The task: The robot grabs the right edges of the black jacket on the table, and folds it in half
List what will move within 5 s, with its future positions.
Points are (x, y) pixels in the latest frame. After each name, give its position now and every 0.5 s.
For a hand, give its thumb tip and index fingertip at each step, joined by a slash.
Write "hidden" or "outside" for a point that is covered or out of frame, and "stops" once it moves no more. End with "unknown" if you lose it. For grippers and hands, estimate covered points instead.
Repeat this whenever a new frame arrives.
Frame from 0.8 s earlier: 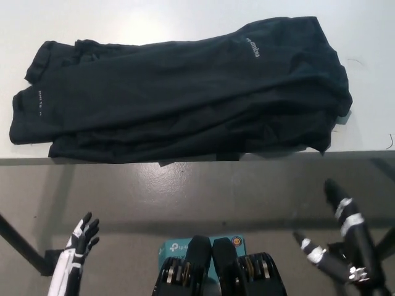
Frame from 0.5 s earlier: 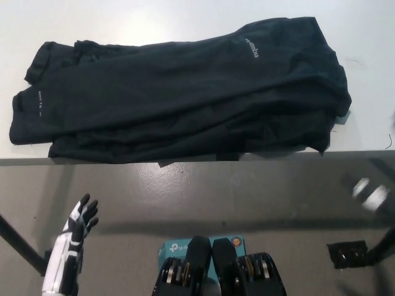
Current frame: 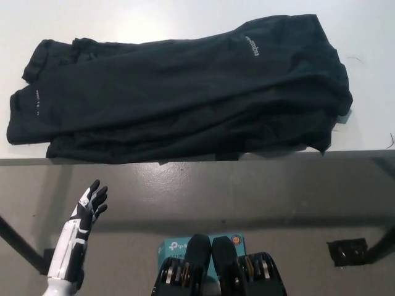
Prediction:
black jacket: (187, 95) (187, 95) (187, 95) (187, 95) (185, 94) (181, 94) (172, 94) (165, 92) (170, 89) (203, 80) (229, 68)
left robot hand: (88, 211)/(98, 180) (87, 216)/(98, 185) (85, 218)/(96, 188) (84, 220)/(94, 189) (98, 221)/(94, 191) (103, 220)/(91, 191) (100, 218)/(87, 189) (96, 215)/(82, 187) (94, 211)/(81, 183) (95, 210)/(83, 183) (95, 206)/(84, 180)
right robot hand: outside (347, 30)/(383, 8) (339, 54)/(369, 37) (330, 75)/(358, 61) (326, 77)/(352, 64) (314, 73)/(337, 69) (303, 64)/(320, 68) (294, 52)/(307, 60) (302, 36)/(313, 46) (344, 11)/(352, 21) outside

